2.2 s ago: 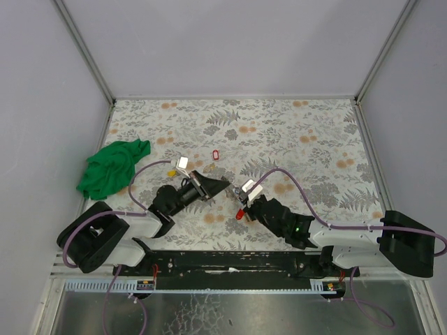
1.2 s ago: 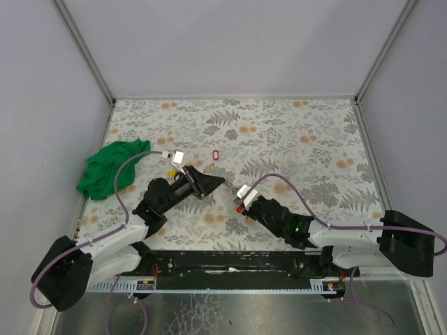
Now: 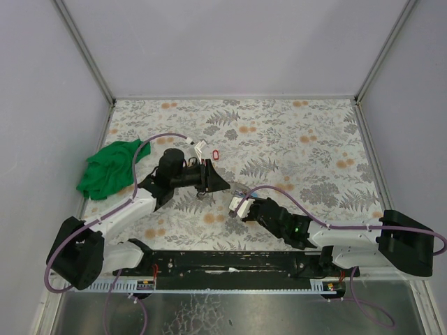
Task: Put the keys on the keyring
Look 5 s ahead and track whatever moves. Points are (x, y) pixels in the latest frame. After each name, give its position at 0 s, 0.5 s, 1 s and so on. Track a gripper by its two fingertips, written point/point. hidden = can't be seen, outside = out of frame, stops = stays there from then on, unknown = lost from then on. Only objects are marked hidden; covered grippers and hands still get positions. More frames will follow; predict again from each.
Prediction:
metal keyring with blue tab: (240, 191) (239, 190) (237, 188) (234, 186) (232, 184) (232, 184) (232, 184) (232, 184) (232, 185) (232, 188) (234, 192)
robot's left gripper: (227, 186)/(231, 186) (227, 189)/(230, 189) (220, 190)/(223, 191) (218, 193)/(220, 191) (222, 186)/(223, 184) (227, 182)/(227, 180) (226, 181)/(226, 179) (225, 180)/(225, 180) (226, 181)/(226, 181) (226, 183)/(226, 183) (228, 187)/(228, 187)
robot's right gripper: (245, 195)/(245, 195) (246, 196)/(246, 195) (246, 195)/(246, 195) (244, 193)/(245, 193) (242, 192)/(242, 191) (241, 191)/(241, 191) (241, 191)/(241, 191) (241, 191)/(241, 191) (240, 193)/(241, 193) (235, 207)/(239, 198) (240, 190)/(243, 183)

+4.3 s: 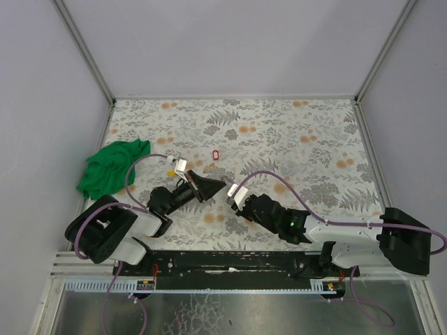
metal keyring with blue tab: (232, 186) (234, 191) (235, 195) stops
robot's left gripper: (225, 182)/(225, 182) (227, 185)/(227, 185) (229, 188)/(229, 188) (229, 190)/(229, 190) (229, 190)/(229, 190) (229, 190)/(229, 190) (230, 190)/(230, 190) (230, 190)/(230, 190) (230, 191)/(230, 191) (228, 188)/(229, 192) (225, 185)/(227, 191)
robot's right gripper: (236, 202)/(239, 197) (241, 194)/(245, 186) (236, 188)/(237, 183) (232, 195)/(232, 192) (230, 192)/(230, 192) (231, 192)/(231, 190) (234, 189)/(234, 186) (232, 192)/(232, 188) (231, 190)/(231, 190) (232, 183)/(232, 183) (233, 182)/(233, 182)

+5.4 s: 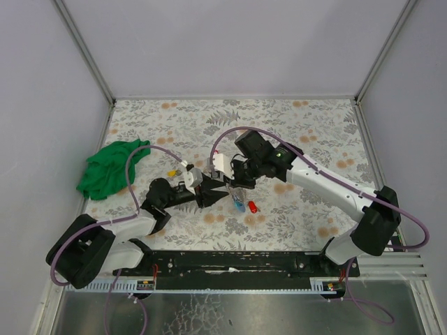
metal keyring with blue tab: (237, 196) (238, 196) (238, 195) (236, 195) (236, 196) (236, 197) (233, 197) (232, 198) (231, 197) (232, 193) (227, 196)
robot's left gripper: (227, 185)/(229, 191) (229, 187)/(230, 189) (230, 187)/(230, 187) (228, 190)/(228, 190) (228, 190)/(228, 190) (227, 188)/(228, 192) (225, 187)/(227, 192) (226, 187)/(227, 190) (228, 189)/(228, 189) (223, 189)/(223, 189) (219, 191)/(219, 191)
robot's right gripper: (232, 186)/(232, 186) (231, 188)/(231, 188) (231, 187)/(231, 185) (236, 192)/(236, 186) (229, 191)/(229, 188) (230, 188)/(230, 188) (229, 188)/(229, 188) (229, 190)/(229, 190) (230, 190)/(230, 190) (232, 179)/(237, 162) (232, 165)/(249, 150)

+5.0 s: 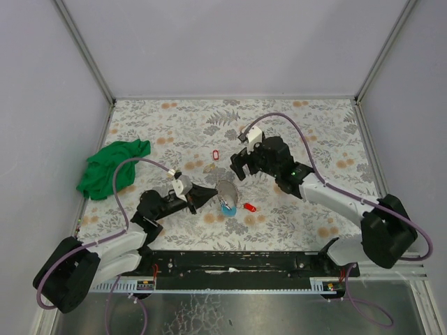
key with red-and-white tag: (216, 155) (216, 155) (216, 155) (216, 155) (216, 155) hidden hidden (281, 193) (281, 193) hidden (271, 187)
robot's right gripper: (232, 165)/(249, 150) (222, 155)/(233, 149) (215, 154)/(221, 153) (217, 157)/(220, 157) (221, 159)/(221, 159) (264, 164)/(264, 164) (278, 188)/(279, 188) (265, 185)/(274, 185) (273, 188)/(286, 187) (265, 191)/(278, 189) (269, 182)/(278, 179)

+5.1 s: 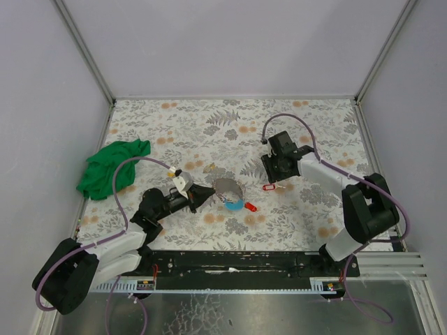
key with red-and-white tag: (271, 187) (271, 187) (268, 182) (266, 185) (265, 194) (265, 194) (265, 194) (267, 193) (271, 195) (275, 197) (275, 197)
robot's right gripper: (270, 181)/(278, 178) (272, 184)/(275, 183) (274, 181)/(274, 181) (268, 175)/(268, 175) (269, 189)/(272, 188) (263, 180)/(271, 178) (262, 190)/(269, 187) (267, 188)/(270, 186) (271, 188)/(272, 188) (269, 184)/(269, 184) (264, 183)/(271, 180)

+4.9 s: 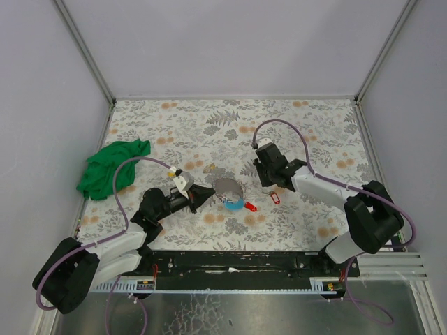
key with red-and-white tag: (275, 197) (275, 197) (276, 198) (277, 198) (270, 196) (262, 194) stops
robot's right gripper: (262, 180)/(266, 178) (268, 191)/(276, 188) (269, 190)/(274, 189) (272, 190)/(273, 190) (272, 188)/(272, 188) (259, 184)/(259, 184) (256, 183)/(256, 183) (255, 185)/(257, 185) (253, 177)/(260, 175) (252, 185)/(256, 182) (254, 188)/(257, 185)

